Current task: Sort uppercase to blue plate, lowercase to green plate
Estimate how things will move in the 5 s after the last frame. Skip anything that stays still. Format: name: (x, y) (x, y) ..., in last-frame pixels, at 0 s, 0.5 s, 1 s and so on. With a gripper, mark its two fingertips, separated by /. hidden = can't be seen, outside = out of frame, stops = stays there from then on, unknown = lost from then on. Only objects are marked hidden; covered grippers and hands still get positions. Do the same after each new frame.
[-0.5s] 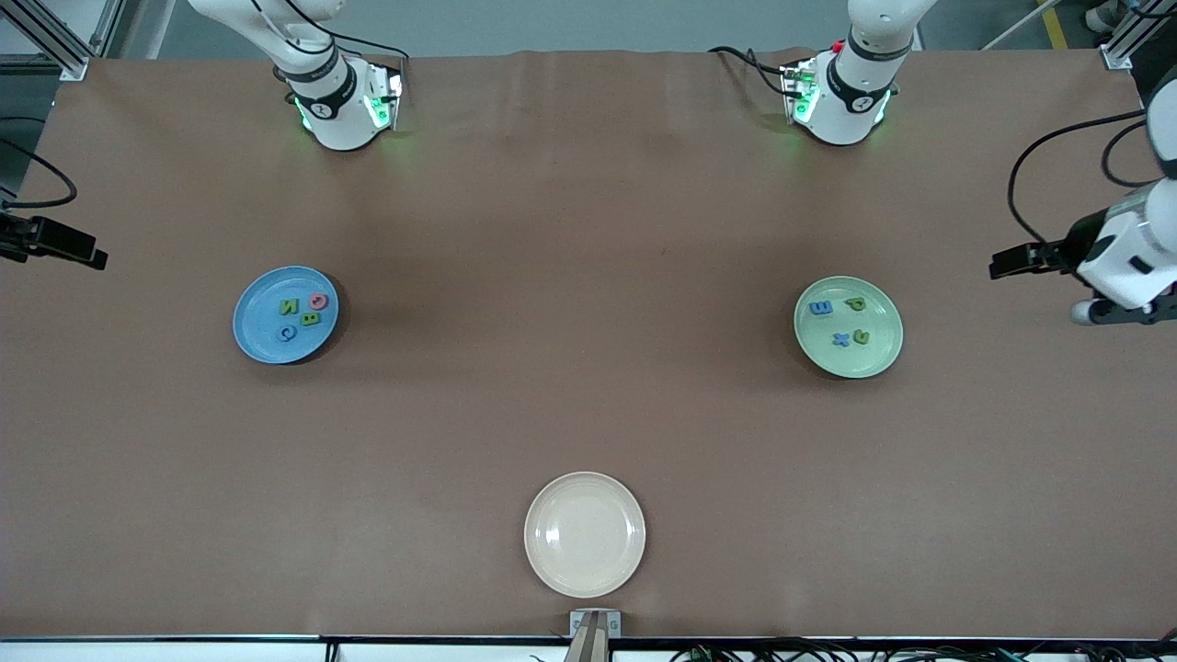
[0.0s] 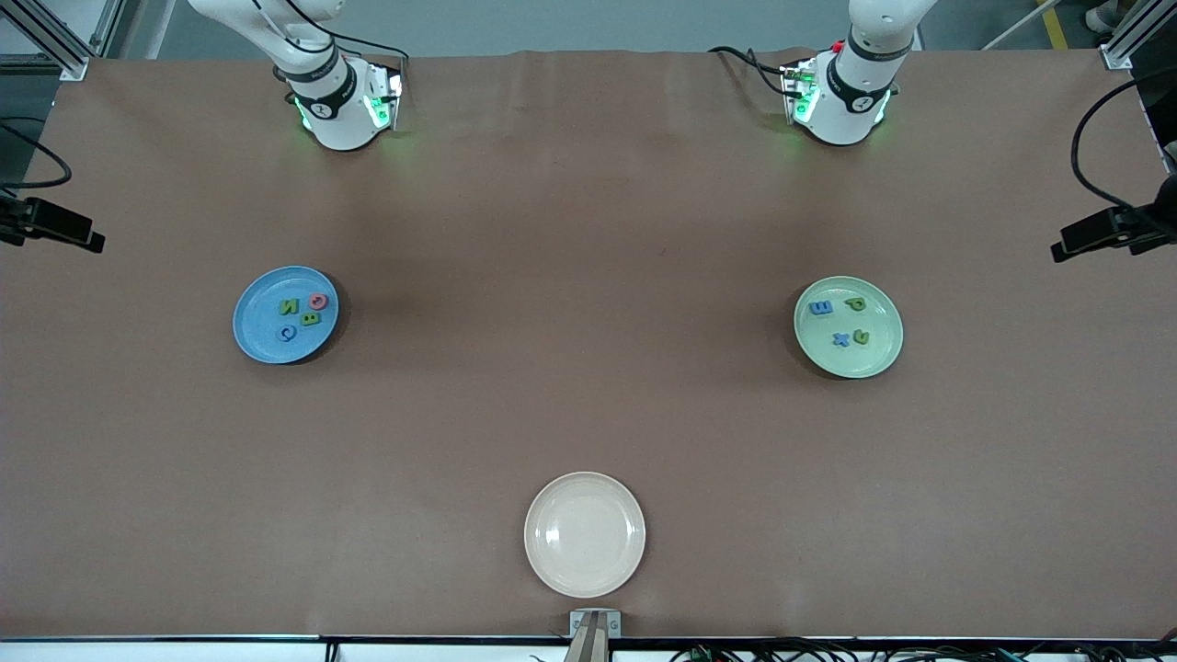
robot's left gripper: (1056, 256)/(1127, 249) (1077, 244)/(1154, 238) (1077, 244)/(1156, 238) (1070, 243)/(1150, 238) (1073, 243)/(1152, 238) (1064, 243)/(1143, 239) (1056, 243)/(1135, 240) (1059, 243)/(1138, 240) (1058, 243)/(1136, 240) (1051, 243)/(1130, 241) (1045, 243)/(1124, 242)
robot's right gripper: (28, 239)/(101, 245) (19, 221)/(94, 227) (25, 215)/(98, 220) (19, 215)/(93, 220) (7, 215)/(83, 220) (10, 220)/(86, 225) (20, 219)/(95, 224) (29, 222)/(105, 225) (44, 225)/(120, 225) (21, 224)/(97, 228) (21, 224)/(97, 228)

